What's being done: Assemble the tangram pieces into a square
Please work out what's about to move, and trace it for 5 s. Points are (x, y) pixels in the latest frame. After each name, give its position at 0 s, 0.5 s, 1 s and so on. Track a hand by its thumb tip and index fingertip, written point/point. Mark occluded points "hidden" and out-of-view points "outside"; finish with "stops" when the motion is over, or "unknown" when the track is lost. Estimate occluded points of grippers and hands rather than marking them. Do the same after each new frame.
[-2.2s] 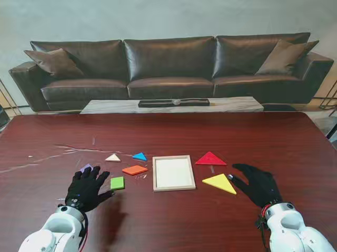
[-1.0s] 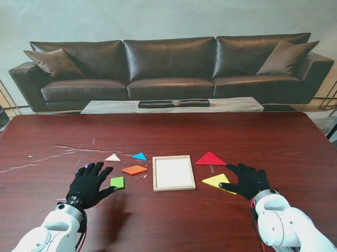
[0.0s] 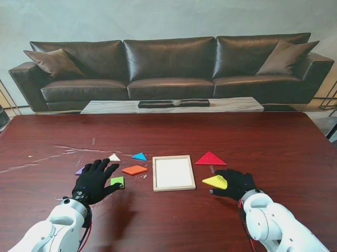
large yellow triangle: (220, 183) (220, 183) (220, 183) (220, 183) (220, 183) (220, 183) (220, 183) (220, 184) (220, 187) (218, 188) (217, 190)
right hand: (211, 191)/(216, 172) (210, 190)/(213, 173) (214, 188)/(212, 171) (214, 186)/(211, 170) (213, 188)/(210, 171) (214, 190)/(210, 173) (215, 191)/(210, 174) (216, 193)/(210, 176) (215, 193)/(209, 178) (213, 194)/(207, 181) (212, 195)/(205, 183)

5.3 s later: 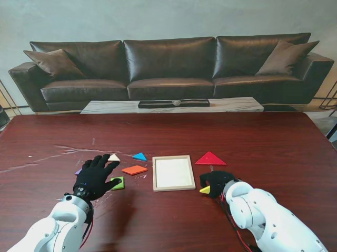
large yellow triangle: (216, 191) (193, 176) (179, 174) (176, 175) (175, 176) (175, 176) (175, 176) (174, 180) stops
left hand: (120, 181)/(118, 162) (119, 181)/(116, 163) (116, 182)/(113, 165) stops
right hand: (211, 196)/(203, 185) (189, 181)/(181, 172) (175, 180)/(167, 171) (171, 180)/(163, 173) (169, 180)/(161, 174) (167, 179)/(162, 173) (168, 178)/(165, 171) (163, 180)/(161, 174) (163, 182)/(162, 177) (162, 184)/(162, 174) (161, 182)/(162, 170)

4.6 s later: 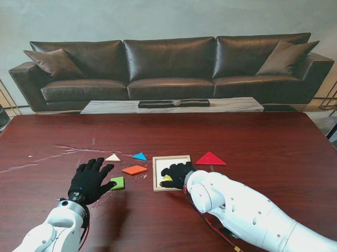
right hand: (161, 184)/(162, 174) (161, 181)/(162, 169) (174, 167)/(176, 153) (187, 167)/(187, 152) (194, 166)/(195, 150) (198, 167)/(200, 152) (201, 169)/(201, 154) (206, 168)/(201, 155) (207, 169)/(202, 156) stops

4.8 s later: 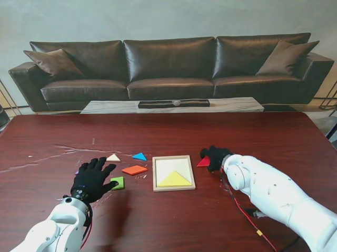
large red triangle: (211, 161) (210, 163) (209, 164) (208, 168) (208, 172) (203, 166) (185, 159) (168, 160) (167, 162) (167, 162) (166, 166)
right hand: (209, 170)/(202, 156) (208, 170)/(203, 156) (208, 170)/(201, 158) (204, 172)/(200, 161) (203, 176)/(200, 165) (198, 168)/(197, 157) (177, 158)/(181, 147) (162, 158)/(168, 149) (160, 161)/(166, 151) (161, 160)/(168, 151) (162, 162)/(170, 155)

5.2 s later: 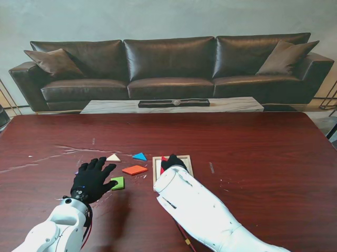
left hand: (116, 183)/(115, 165) (117, 183)/(115, 165) (117, 183)/(115, 165) (124, 184)/(124, 167) (132, 188)/(135, 168) (130, 188)/(134, 169) (129, 189)/(133, 170) (129, 190)/(132, 171) (130, 191)/(135, 172) (132, 192)/(137, 173) (133, 192)/(138, 173)
right hand: (163, 163)/(171, 157) (160, 160)/(171, 156) (162, 157)/(173, 154) (164, 154)/(175, 150) (165, 149)/(175, 146) (161, 147)/(170, 145) (157, 151)/(165, 148) (153, 155)/(160, 152) (152, 152)/(159, 149) (154, 150)/(161, 146) (158, 150)/(165, 146)

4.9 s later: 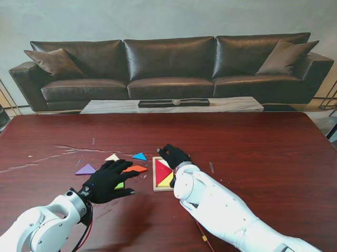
left hand: (133, 192)/(138, 173) (131, 191)/(136, 172) (128, 187)/(132, 168) (122, 181)/(125, 162) (111, 178)/(113, 158) (102, 177)/(104, 156) (96, 176)/(99, 157) (90, 176)/(95, 158) (90, 179)/(95, 162) (91, 181)/(96, 167) (92, 180)/(96, 167)
right hand: (158, 150)/(165, 146) (158, 149)/(165, 145) (168, 147)/(172, 141) (188, 155)/(187, 147) (200, 163)/(194, 152) (205, 165)/(197, 153) (209, 166)/(200, 153) (212, 166)/(202, 154) stops

